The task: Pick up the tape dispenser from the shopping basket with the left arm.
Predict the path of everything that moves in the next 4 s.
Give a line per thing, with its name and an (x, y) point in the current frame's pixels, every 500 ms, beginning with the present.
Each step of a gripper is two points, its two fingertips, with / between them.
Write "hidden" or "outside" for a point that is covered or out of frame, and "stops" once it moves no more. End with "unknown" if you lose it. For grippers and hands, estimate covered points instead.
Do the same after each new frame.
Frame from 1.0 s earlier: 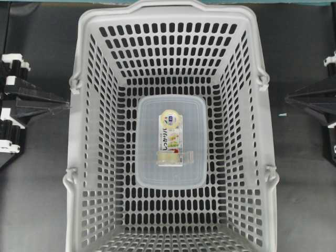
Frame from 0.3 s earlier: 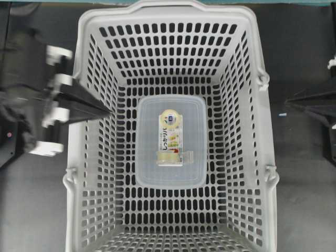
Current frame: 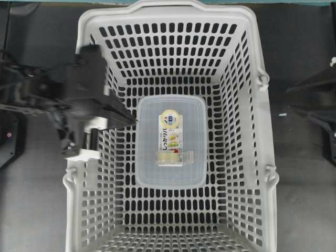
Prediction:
clear tape dispenser with yellowish tape: (175, 158) (175, 158) (176, 158) (178, 158) (185, 135) (184, 130) stops
left gripper: (136, 121)/(136, 123) (158, 127)/(159, 145) (167, 136)/(167, 165) (170, 149)/(170, 163) (177, 128)/(176, 141) (175, 123)/(175, 138) stops
right gripper: (287, 90)/(288, 107) (287, 82)/(288, 114) (289, 81)/(290, 113) (290, 82)/(292, 113) stops

